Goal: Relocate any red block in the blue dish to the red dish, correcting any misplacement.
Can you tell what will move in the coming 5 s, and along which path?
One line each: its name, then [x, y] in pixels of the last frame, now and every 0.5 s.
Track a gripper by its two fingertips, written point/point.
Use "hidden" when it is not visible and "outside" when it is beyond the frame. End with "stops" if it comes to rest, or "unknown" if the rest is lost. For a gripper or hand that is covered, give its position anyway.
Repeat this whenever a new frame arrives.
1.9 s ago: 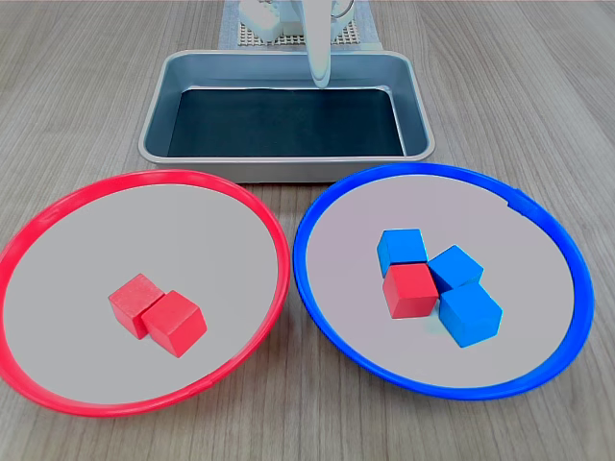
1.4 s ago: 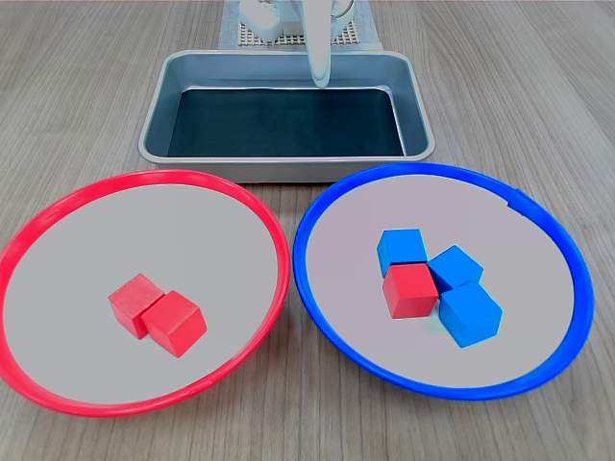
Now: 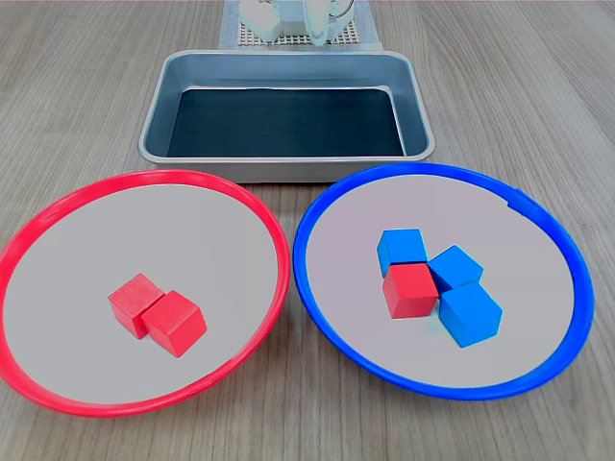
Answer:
white robot gripper: [317, 37]/[319, 44] [338, 129]/[334, 120] [358, 221]/[349, 196] [375, 295]/[362, 259] [378, 301]/[365, 265] [372, 310]/[360, 272] [389, 318]/[380, 272] [397, 321]/[389, 272] [406, 325]/[399, 273] [414, 328]/[408, 274] [420, 336]/[414, 281]

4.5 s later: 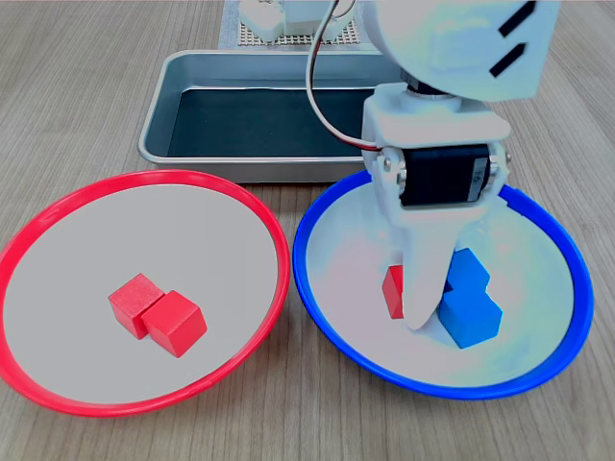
red cube: [409, 291] [415, 298] [418, 291] [392, 248] [235, 207] [167, 215] [167, 241] [200, 267] [208, 280] [204, 281] [204, 281]
white robot gripper: [414, 328]/[408, 274] [420, 336]/[414, 281] [417, 324]/[415, 278] [387, 281]/[388, 241] [220, 236]/[231, 205] [147, 244]/[164, 211] [150, 270]/[166, 237] [188, 292]/[198, 256] [199, 297]/[206, 259] [196, 300]/[204, 258] outside

